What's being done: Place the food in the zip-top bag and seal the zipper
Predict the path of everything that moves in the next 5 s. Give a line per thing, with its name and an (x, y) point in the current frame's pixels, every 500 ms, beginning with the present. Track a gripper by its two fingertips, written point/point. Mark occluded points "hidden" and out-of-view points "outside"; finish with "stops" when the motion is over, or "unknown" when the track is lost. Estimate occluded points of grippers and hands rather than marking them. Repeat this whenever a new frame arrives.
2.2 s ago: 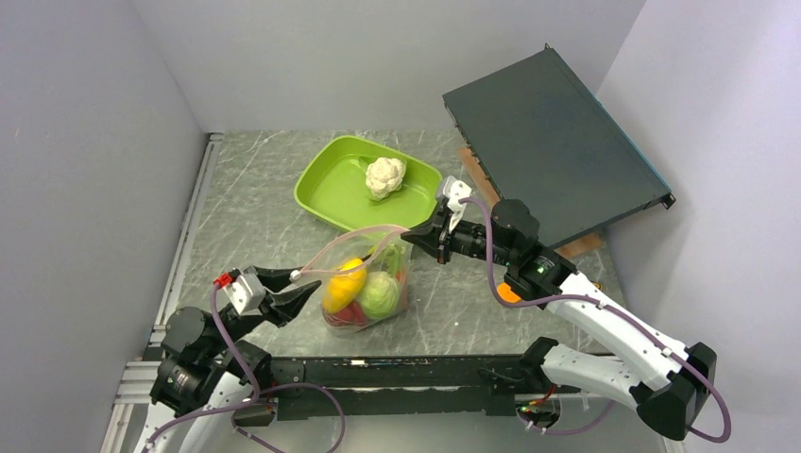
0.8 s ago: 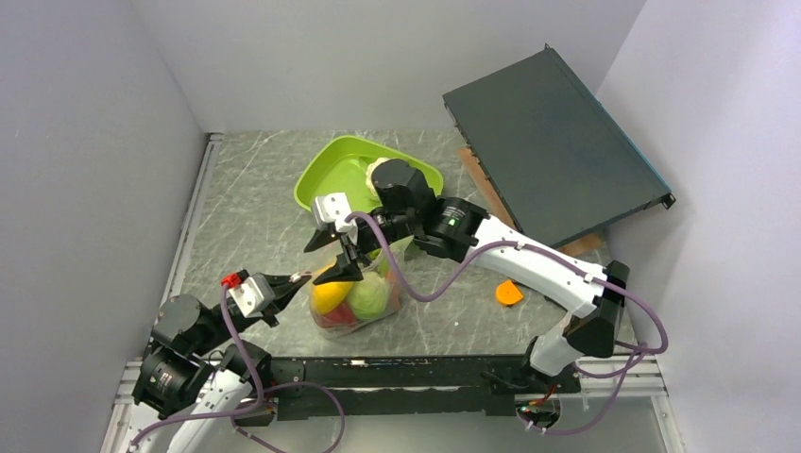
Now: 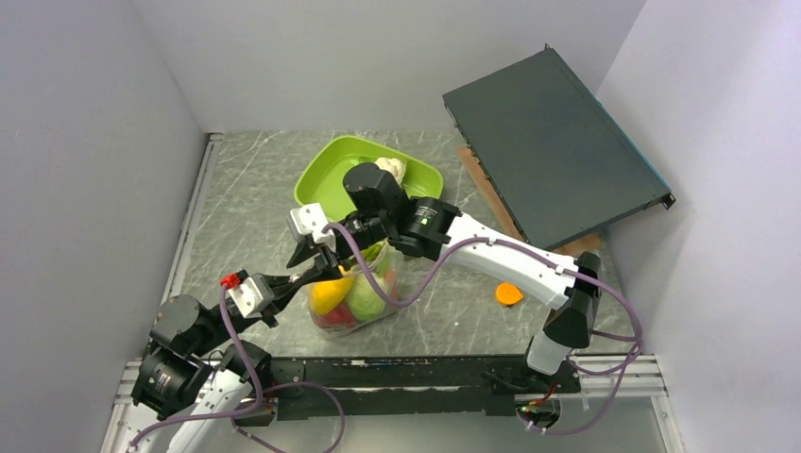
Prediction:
clear zip-top bag of vegetables: (354, 285) (353, 285) (352, 285) (351, 285) (348, 285) (343, 285) (335, 284) (325, 282) (321, 282) (326, 282) (330, 283)
robot's left gripper: (310, 275)/(310, 275) (310, 275)/(310, 275) (304, 272)/(305, 274) (300, 270)/(300, 270) (296, 268)/(296, 268) (292, 268)/(292, 268) (280, 267)/(280, 267) (268, 266)/(268, 266) (267, 265)/(267, 265) (219, 261)/(259, 281) (290, 195)/(325, 222)
robot's right gripper: (294, 285)/(287, 270) (290, 280)/(290, 278) (286, 275)/(286, 274) (287, 273)/(287, 272) (303, 263)/(303, 262) (348, 254)/(348, 253) (393, 226)/(393, 225) (402, 237)/(413, 205) (372, 234)/(376, 208) (357, 225)/(357, 224) (359, 232)/(359, 231)

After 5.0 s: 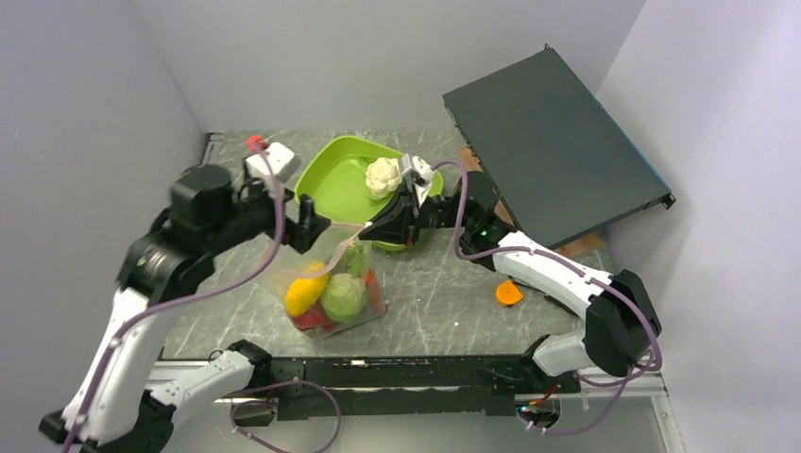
robot's left gripper: (295, 196)/(329, 222) (339, 207)/(364, 243) (360, 225)/(370, 251) (369, 250)/(369, 250) (360, 256)/(360, 256) (361, 256)/(361, 256) (358, 235)/(366, 258) (370, 231)/(377, 252) (371, 237)/(373, 245) (375, 242)/(375, 242) (373, 246)/(373, 246)
robot's right gripper: (359, 232)/(359, 231) (362, 237)/(362, 235) (370, 249)/(370, 247) (374, 252)/(371, 239) (375, 251)/(373, 239) (370, 256)/(368, 248) (366, 252)/(366, 251) stops

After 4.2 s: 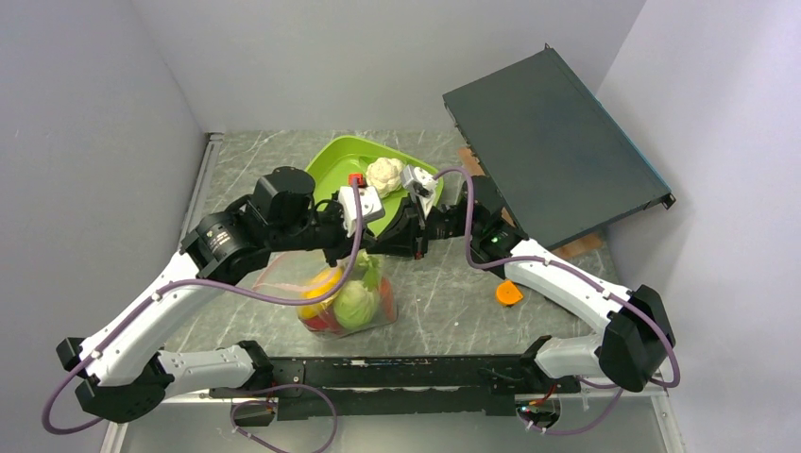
clear zip-top bag of vegetables: (335, 290) (336, 291) (337, 292) (339, 292) (343, 292) (342, 294) (341, 294) (341, 293) (347, 290) (354, 287) (357, 285)
robot's left gripper: (374, 240)/(375, 242) (374, 244)/(374, 244) (372, 246)/(372, 246) (366, 248)/(366, 248) (356, 254)/(356, 254) (358, 256)/(358, 256) (358, 256)/(358, 256) (357, 255)/(357, 255) (349, 254)/(349, 254) (322, 271)/(322, 271) (295, 288)/(295, 288)
robot's right gripper: (366, 250)/(366, 250) (365, 253)/(364, 246) (362, 253)/(362, 253) (367, 252)/(367, 252) (373, 250)/(372, 247) (365, 255)/(361, 236) (364, 257)/(361, 249) (359, 256)/(358, 251) (369, 248)/(369, 248) (383, 238)/(383, 237) (384, 236)/(384, 236)

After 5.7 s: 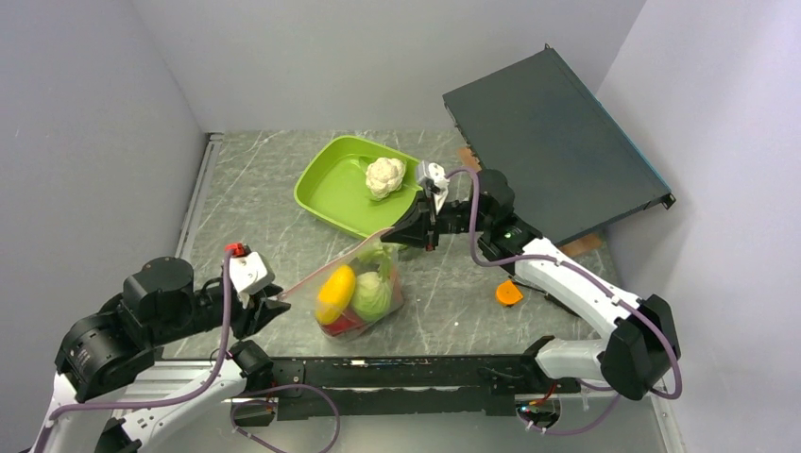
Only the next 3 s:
clear zip-top bag of vegetables: (353, 285) (336, 284) (316, 283) (301, 275) (288, 268) stops
robot's left gripper: (284, 291)/(291, 305) (240, 266)/(270, 307) (209, 257)/(246, 293) (194, 257)/(233, 288) (199, 259)/(238, 284) (161, 259)/(202, 277) (103, 248)/(147, 267)
robot's right gripper: (381, 237)/(381, 236) (357, 241)/(357, 241) (311, 227)/(311, 226) (286, 213)/(288, 212) (278, 212)/(299, 198) (350, 186)/(385, 161) (487, 143)/(535, 136)

